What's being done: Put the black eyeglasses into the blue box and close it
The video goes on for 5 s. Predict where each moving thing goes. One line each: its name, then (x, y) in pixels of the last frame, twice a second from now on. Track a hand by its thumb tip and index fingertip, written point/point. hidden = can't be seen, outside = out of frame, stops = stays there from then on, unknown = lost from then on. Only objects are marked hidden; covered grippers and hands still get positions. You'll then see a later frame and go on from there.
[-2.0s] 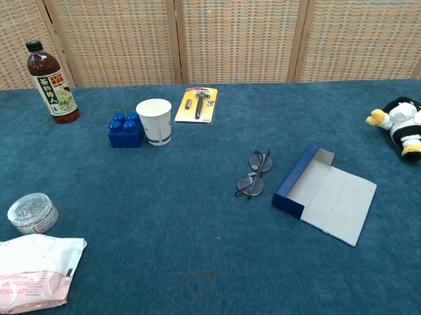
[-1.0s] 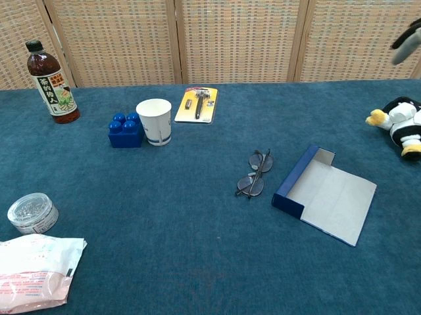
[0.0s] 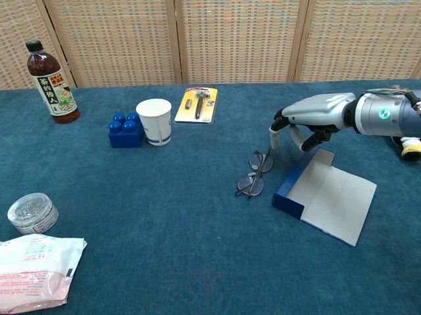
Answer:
blue glasses box: (325, 195) (334, 198) (347, 204) (352, 209) stops
five-fingered robot hand: (292, 128)/(275, 148) (330, 134)/(314, 154) (369, 140)/(354, 161) (380, 141)/(362, 152) (335, 130)/(305, 105) (292, 136)/(257, 105) (277, 156)/(243, 131) (275, 166)/(243, 143) (271, 175)/(242, 154) (258, 171)/(250, 162) (253, 170)/(254, 166)

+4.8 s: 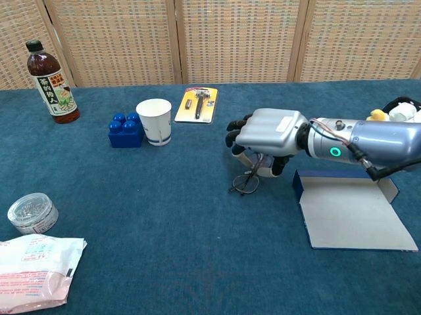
black eyeglasses: (253, 173) (253, 169) (251, 150) (317, 128) (333, 173) (338, 197) (346, 202) (350, 201) (347, 200) stops
five-fingered robot hand: (254, 170)/(252, 166) (253, 169)/(257, 165) (250, 150)/(255, 144) (315, 128)/(322, 123) (329, 173)/(338, 167) (335, 197)/(343, 190) (344, 201)/(351, 195) (349, 200)/(356, 193) (352, 200)/(347, 190) (349, 199)/(334, 183) (352, 191)/(327, 157)

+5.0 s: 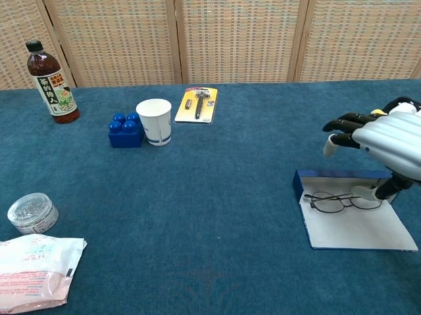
black eyeglasses: (346, 200) (346, 200) (346, 200) (346, 200) (345, 198) (341, 192) (337, 184) (336, 183) (340, 187) (344, 190) (354, 201)
blue glasses box: (352, 210) (352, 210) (352, 210) (352, 210) (351, 208) (346, 198) (340, 184) (338, 180) (343, 186) (349, 189) (359, 202)
five-fingered robot hand: (353, 190)/(327, 156) (387, 240)/(345, 188) (379, 253)/(340, 203) (371, 251)/(338, 209) (368, 250)/(342, 216) (363, 237)/(342, 208) (356, 209)/(341, 189) (354, 204)/(343, 194) (353, 202)/(343, 189) (363, 196)/(354, 183) (383, 203)/(372, 190)

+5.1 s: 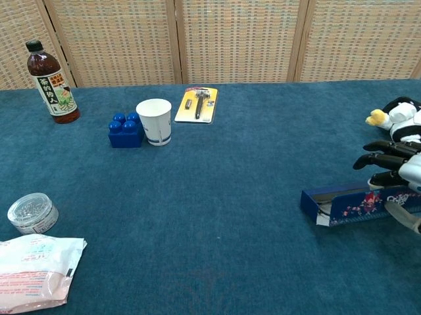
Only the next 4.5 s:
blue glasses box: (360, 203) (363, 211) (360, 210) (359, 209) (359, 209) (359, 209) (360, 210) (364, 212) stops
five-fingered robot hand: (385, 205)/(375, 191) (380, 205)/(366, 192) (374, 200)/(360, 186) (364, 196)/(345, 181) (358, 186)/(330, 157) (396, 238)/(324, 175) (382, 232)/(334, 192) (377, 229)/(339, 196) (392, 223)/(328, 164) (420, 167)/(376, 117)

